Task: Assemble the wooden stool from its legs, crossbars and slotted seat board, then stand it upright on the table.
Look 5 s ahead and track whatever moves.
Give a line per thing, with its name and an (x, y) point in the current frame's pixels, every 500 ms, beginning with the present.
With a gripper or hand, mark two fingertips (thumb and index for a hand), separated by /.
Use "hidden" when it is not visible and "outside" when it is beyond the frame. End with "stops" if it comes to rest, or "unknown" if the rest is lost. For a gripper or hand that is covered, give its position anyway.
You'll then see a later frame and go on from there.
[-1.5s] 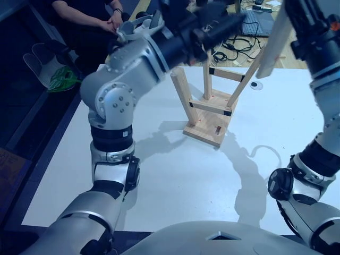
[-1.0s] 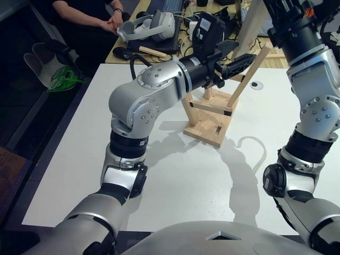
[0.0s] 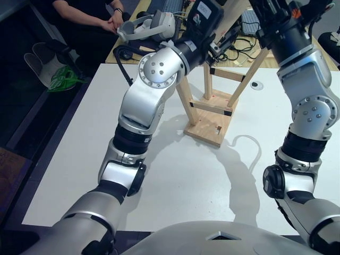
wooden stool: (214, 100) (214, 100) (214, 100) (214, 100) (214, 100) (214, 100) (219, 99) (222, 99) (221, 99) stops
slotted wooden leg: (235, 8) (243, 22) (251, 36) (255, 46) (257, 48) (265, 35) (280, 78) (279, 106) (274, 104) (270, 102) (266, 100)
left gripper: (223, 22)/(240, 27) (227, 39)/(241, 48) (231, 56)/(243, 69) (228, 69)/(239, 84) (221, 62)/(233, 74) (193, 2)/(213, 6) (176, 57)/(190, 68) (197, 93)/(207, 106) (199, 93)/(210, 105) (199, 89)/(210, 102) (199, 86)/(210, 98)
right gripper: (244, 0)/(256, 0) (246, 0)/(260, 0) (247, 1)/(264, 0) (266, 1)/(282, 0) (294, 0)/(306, 0) (309, 0)/(320, 0) (301, 48)/(311, 48) (290, 81)/(299, 82) (281, 85)/(290, 85) (271, 91)/(280, 90) (261, 97)/(269, 95)

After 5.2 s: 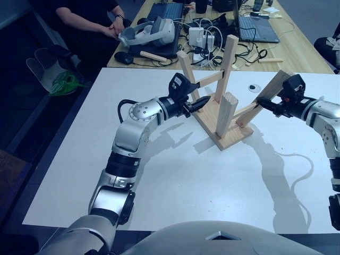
wooden stool: (220, 102) (222, 98) (219, 97) (216, 97) (216, 97) (216, 97) (216, 97) (219, 96) (229, 101) (229, 101) (226, 100)
slotted wooden leg: (264, 99) (263, 96) (259, 95) (256, 95) (256, 95) (256, 96) (256, 96) (260, 94) (264, 111) (265, 112) (261, 111)
left gripper: (199, 85)/(210, 97) (198, 82)/(210, 95) (196, 80)/(208, 92) (195, 78)/(207, 90) (193, 78)/(206, 89) (192, 78)/(205, 88) (104, 0)/(129, 0) (40, 13)/(72, 0) (90, 42)/(104, 32) (144, 85)/(156, 85) (178, 116)/(186, 119)
right gripper: (257, 100)/(265, 97) (276, 19)/(301, 16) (264, 6)/(279, 4) (258, 13)/(263, 11) (274, 25)/(279, 22) (290, 37)/(294, 33) (192, 25)/(195, 23) (150, 96)/(152, 93) (224, 91)/(226, 90) outside (275, 135)/(278, 133)

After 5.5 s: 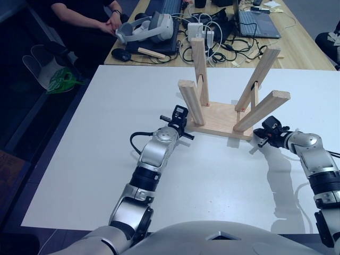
wooden stool: (226, 100) (228, 103) (231, 105) (233, 106) (233, 105) (233, 103) (233, 100) (232, 98) (231, 98) (230, 99) (231, 101)
slotted wooden leg: (262, 111) (265, 114) (268, 118) (270, 117) (271, 111) (273, 104) (272, 96) (271, 88) (268, 83) (263, 79) (261, 80)
left gripper: (184, 119)/(186, 121) (185, 124)/(188, 125) (186, 129)/(189, 130) (186, 131)/(189, 133) (185, 131)/(187, 133) (183, 130)/(184, 132) (182, 126)/(184, 128) (181, 123)/(183, 125) (182, 118)/(183, 121) (183, 114)/(184, 116) (183, 112)/(185, 115)
right gripper: (253, 132)/(255, 130) (255, 136)/(257, 134) (257, 140)/(259, 137) (259, 143)/(260, 141) (260, 145)/(261, 143) (261, 147)/(262, 145) (263, 145)/(264, 142) (264, 141)/(265, 138) (265, 136)/(266, 134) (266, 130)/(267, 128) (267, 129)/(269, 127)

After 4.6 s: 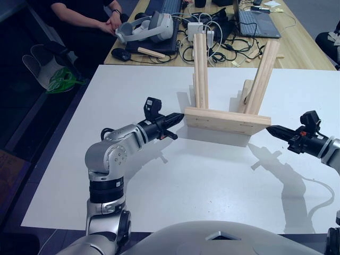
wooden stool: (230, 99) (231, 102) (232, 104) (232, 104) (233, 104) (236, 105) (238, 105) (238, 105) (236, 108) (233, 103) (233, 95)
slotted wooden leg: (262, 79) (261, 81) (261, 82) (262, 83) (263, 83) (266, 83) (268, 82) (268, 82) (268, 86) (266, 79) (265, 70)
left gripper: (183, 113)/(184, 115) (184, 112)/(185, 114) (184, 112)/(186, 114) (184, 116)/(187, 118) (184, 119)/(187, 121) (188, 122)/(191, 124) (192, 125)/(194, 127) (191, 126)/(194, 128) (189, 130)/(191, 132) (186, 127)/(188, 129) (183, 118)/(185, 120)
right gripper: (266, 129)/(268, 127) (267, 128)/(269, 126) (268, 129)/(269, 126) (265, 131)/(267, 129) (263, 134)/(265, 132) (263, 137)/(264, 134) (262, 139)/(264, 137) (262, 140)/(263, 138) (261, 146)/(262, 144) (262, 142)/(263, 140) (263, 135)/(264, 132)

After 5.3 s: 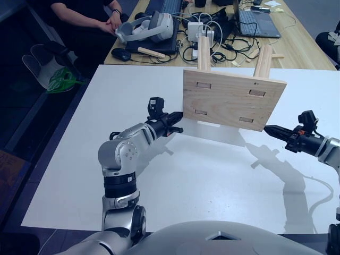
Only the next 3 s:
wooden stool: (233, 90) (232, 82) (232, 75) (235, 65) (235, 68) (234, 74) (233, 80)
slotted wooden leg: (263, 65) (261, 60) (259, 59) (261, 59) (259, 64) (256, 69) (252, 74)
left gripper: (182, 112)/(183, 114) (180, 102)/(182, 104) (179, 94)/(181, 96) (181, 75)/(182, 77) (182, 77)/(184, 79) (184, 85)/(186, 87) (186, 93)/(187, 95)
right gripper: (263, 129)/(265, 126) (267, 117)/(269, 115) (270, 109)/(272, 107) (273, 105)/(275, 103) (271, 104)/(273, 102) (268, 103)/(270, 101) (266, 103)/(267, 101)
hand on the left: (112, 25)/(115, 34) (112, 25)/(116, 34) (135, 12)/(140, 18) (142, 9)/(148, 14) stops

